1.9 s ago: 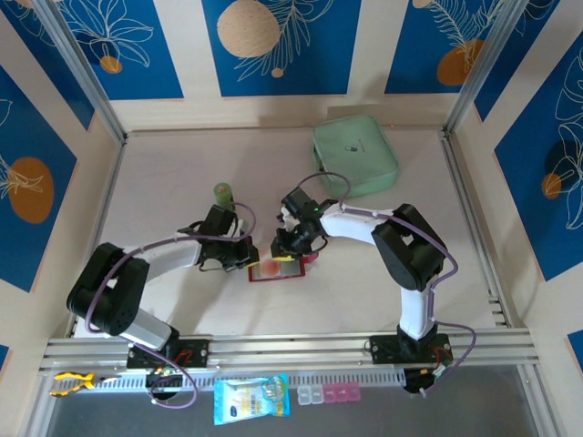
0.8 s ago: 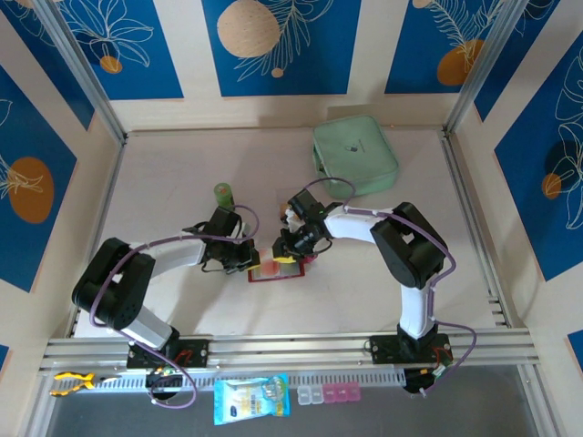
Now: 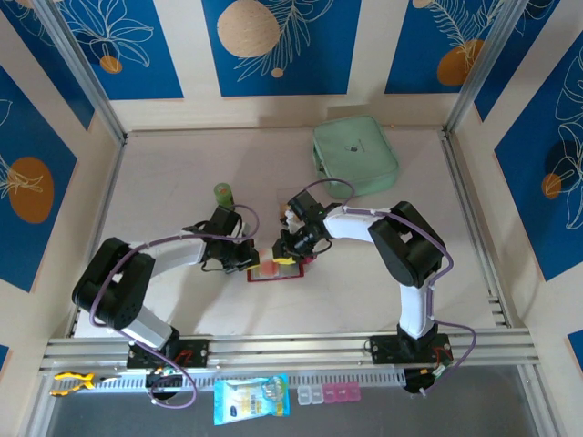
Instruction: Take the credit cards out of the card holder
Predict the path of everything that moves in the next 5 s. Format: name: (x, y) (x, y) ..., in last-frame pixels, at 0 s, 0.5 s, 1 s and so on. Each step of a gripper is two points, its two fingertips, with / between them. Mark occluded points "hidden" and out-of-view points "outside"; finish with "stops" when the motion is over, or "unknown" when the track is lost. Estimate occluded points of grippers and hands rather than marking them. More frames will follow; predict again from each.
red and white credit card: (268, 263) (271, 262) (273, 260) (281, 258) (290, 249) (302, 232) (306, 206) (299, 189) (299, 192) (295, 197) (295, 197)
robot's right gripper: (275, 260)/(280, 261) (274, 260)/(277, 261) (282, 256)/(283, 256) (289, 253)/(289, 253) (294, 243)/(295, 244) (309, 228)/(309, 228) (313, 200)/(313, 199) (301, 183)/(301, 182) (303, 190)/(303, 190) (299, 181)/(300, 172) (299, 189)/(302, 182)

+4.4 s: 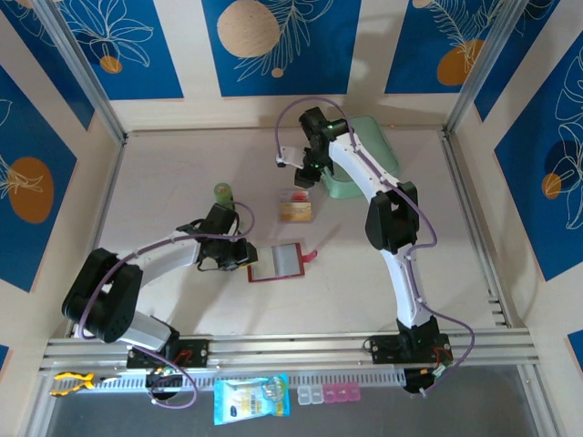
robot's right gripper: (300, 184)/(301, 176) (299, 188)/(302, 180) (294, 191)/(296, 190) (291, 226)/(291, 226) (288, 246)/(288, 246) (276, 254)/(277, 255) (266, 256)/(271, 257) (264, 258)/(270, 259) (266, 260)/(271, 261) (271, 258)/(276, 259) (273, 260)/(278, 261)

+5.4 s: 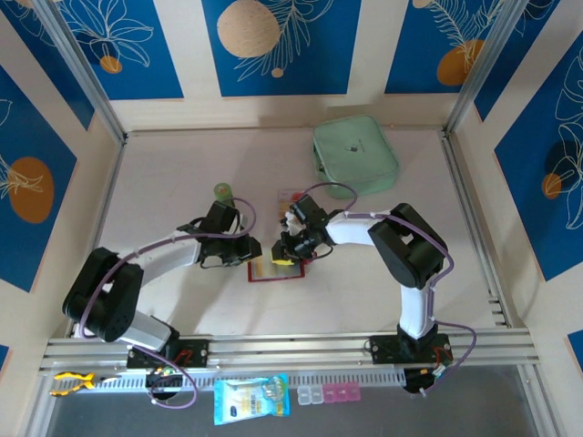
robot's left gripper: (254, 257)/(260, 254) (260, 260)/(266, 257) (262, 264)/(268, 261) (267, 258)/(273, 255) (282, 255)/(291, 252) (286, 259)/(296, 255) (279, 253)/(287, 250) (260, 258)/(266, 254) (255, 262)/(255, 262) stops
robot's right gripper: (273, 260)/(278, 262) (274, 260)/(278, 261) (274, 259)/(279, 261) (279, 245)/(284, 247) (294, 244)/(300, 245) (304, 245)/(309, 247) (295, 250)/(301, 252) (281, 253)/(286, 254) (274, 256)/(280, 257) stops

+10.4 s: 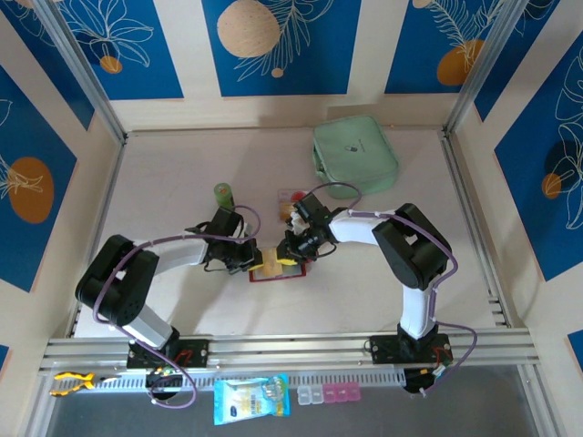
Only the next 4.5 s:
gold credit card: (271, 263) (274, 261) (281, 260) (291, 255) (304, 234) (301, 215) (297, 203) stops
robot's left gripper: (262, 264)/(262, 264) (262, 264)/(262, 264) (262, 264)/(262, 264) (262, 264)/(262, 264) (262, 257)/(263, 257) (255, 252)/(255, 252) stops
robot's right gripper: (278, 260)/(282, 261) (282, 259)/(283, 259) (288, 257)/(289, 257) (298, 250)/(298, 250) (311, 234)/(311, 234) (307, 210)/(307, 210) (302, 199)/(302, 199) (301, 198)/(301, 197) (303, 203)/(303, 200) (302, 203)/(303, 199)

